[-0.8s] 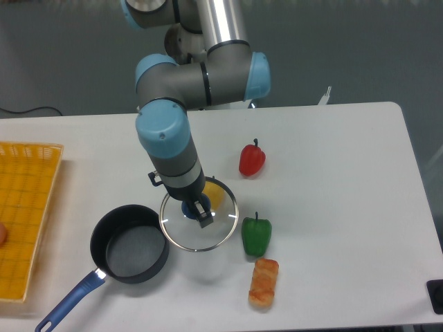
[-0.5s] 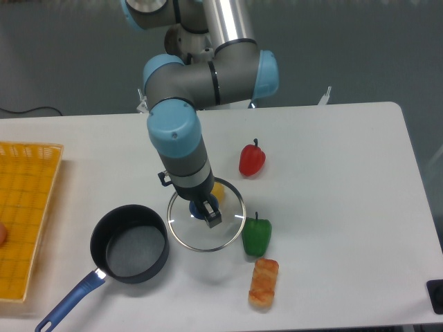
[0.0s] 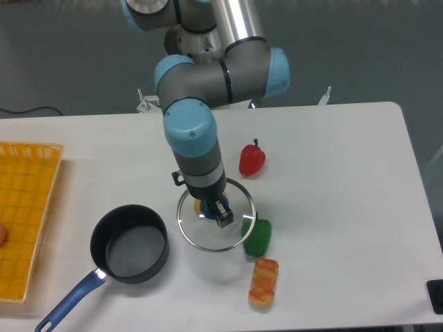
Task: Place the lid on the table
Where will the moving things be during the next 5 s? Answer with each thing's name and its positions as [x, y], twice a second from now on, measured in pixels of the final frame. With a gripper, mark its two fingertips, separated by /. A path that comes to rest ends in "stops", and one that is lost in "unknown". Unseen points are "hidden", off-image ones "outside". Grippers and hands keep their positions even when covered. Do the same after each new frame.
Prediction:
glass lid with blue knob: [216, 214] [241, 210] [266, 206] [289, 204] [306, 206] [318, 209] [323, 213] [321, 217] [321, 221] stops
gripper: [221, 221]/[208, 201] [242, 219]/[229, 198] [274, 211]/[261, 190] [295, 206]/[283, 185] [312, 212]/[300, 191] [326, 216]/[315, 195] [332, 219]/[321, 199] [330, 223]/[319, 204] [327, 227]/[316, 208] stops

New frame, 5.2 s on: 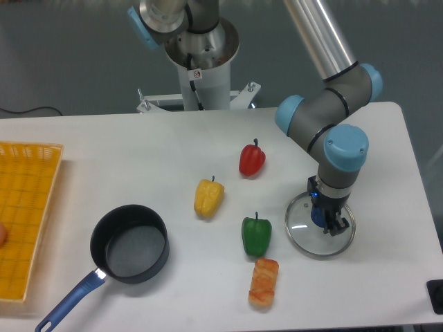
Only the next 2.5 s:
gripper: [328, 230]/[316, 211] [328, 231]/[316, 211] [328, 231]/[316, 210] [331, 234]/[315, 204] [336, 222]/[318, 192] [340, 223]/[320, 193]

